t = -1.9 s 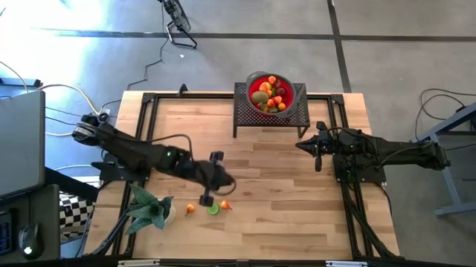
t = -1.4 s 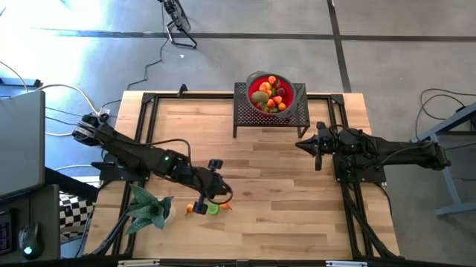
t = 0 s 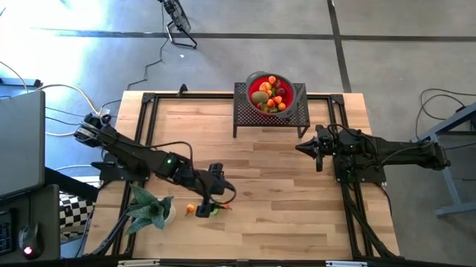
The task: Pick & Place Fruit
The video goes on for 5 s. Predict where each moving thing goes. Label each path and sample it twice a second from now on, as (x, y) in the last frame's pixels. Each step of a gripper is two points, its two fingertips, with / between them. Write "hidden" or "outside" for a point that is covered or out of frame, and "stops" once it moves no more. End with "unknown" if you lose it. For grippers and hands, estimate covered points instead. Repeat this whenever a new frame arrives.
robot's left gripper: (230, 189)/(225, 209) (226, 193)/(221, 212) (224, 203)/(220, 220) (219, 202)/(216, 219) (217, 201)/(214, 218) (217, 200)/(214, 218) (215, 202)/(213, 219) (215, 203)/(214, 217) (214, 204)/(214, 216) (213, 205)/(213, 217) (220, 201)/(221, 214)

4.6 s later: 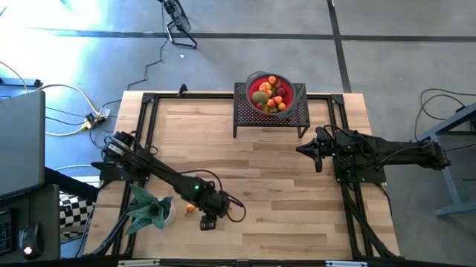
green lime half: hidden hidden (248, 172) (261, 114) (262, 78) stops
robot's left gripper: (214, 205)/(214, 218) (224, 199)/(224, 212) (251, 168)/(252, 182) (262, 104)/(267, 116) (264, 72)/(271, 81) (262, 75)/(271, 83) stops

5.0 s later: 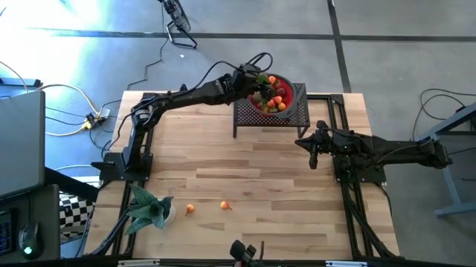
green lime half: (263, 79) (263, 80) (264, 81) (265, 82) (276, 86) (278, 87) (278, 87) (277, 86) (273, 90) stops
robot's left gripper: (259, 76)/(269, 81) (258, 77)/(269, 82) (259, 76)/(269, 81) (262, 79)/(272, 84) (277, 83)/(284, 90) (277, 84)/(284, 91) (277, 82)/(284, 89) (275, 81)/(282, 88) (277, 81)/(287, 91) (277, 83)/(288, 93) (278, 78)/(289, 90)

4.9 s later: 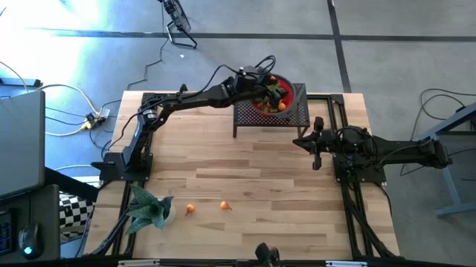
robot's left gripper: (278, 81)/(289, 91) (277, 83)/(284, 100) (278, 110)/(280, 133) (253, 123)/(258, 145) (251, 154)/(250, 177) (238, 164)/(235, 186) (237, 169)/(235, 191) (237, 171)/(234, 193) (239, 171)/(236, 193) (240, 181)/(235, 203) (237, 186)/(234, 208)

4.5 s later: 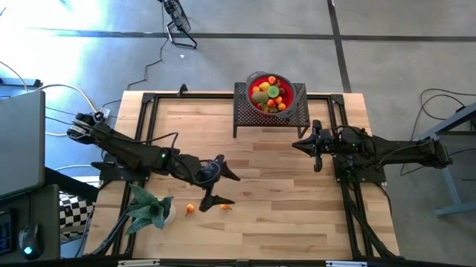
robot's left gripper: (240, 181)/(235, 203) (237, 186)/(234, 208) (232, 193)/(229, 213) (229, 198)/(226, 217) (226, 197)/(224, 216) (226, 196)/(225, 215) (226, 198)/(226, 216) (226, 201)/(226, 213) (226, 202)/(226, 211) stops

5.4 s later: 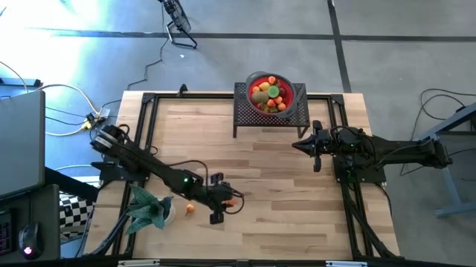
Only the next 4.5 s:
small orange-red pear: (232, 202) (243, 179) (257, 154) (254, 120) (252, 87) (252, 70) (264, 69) (265, 77) stops
robot's left gripper: (233, 198)/(233, 206) (245, 178)/(247, 185) (257, 150)/(260, 156) (261, 108)/(265, 114) (256, 80)/(260, 86) (249, 69)/(254, 73) (261, 64)/(266, 68) (263, 76)/(268, 80) (257, 78)/(263, 81) (257, 78)/(264, 81)
robot's right gripper: (292, 145)/(292, 145) (292, 145)/(292, 145) (292, 145)/(292, 145) (292, 143)/(292, 143) (294, 133)/(294, 133) stops

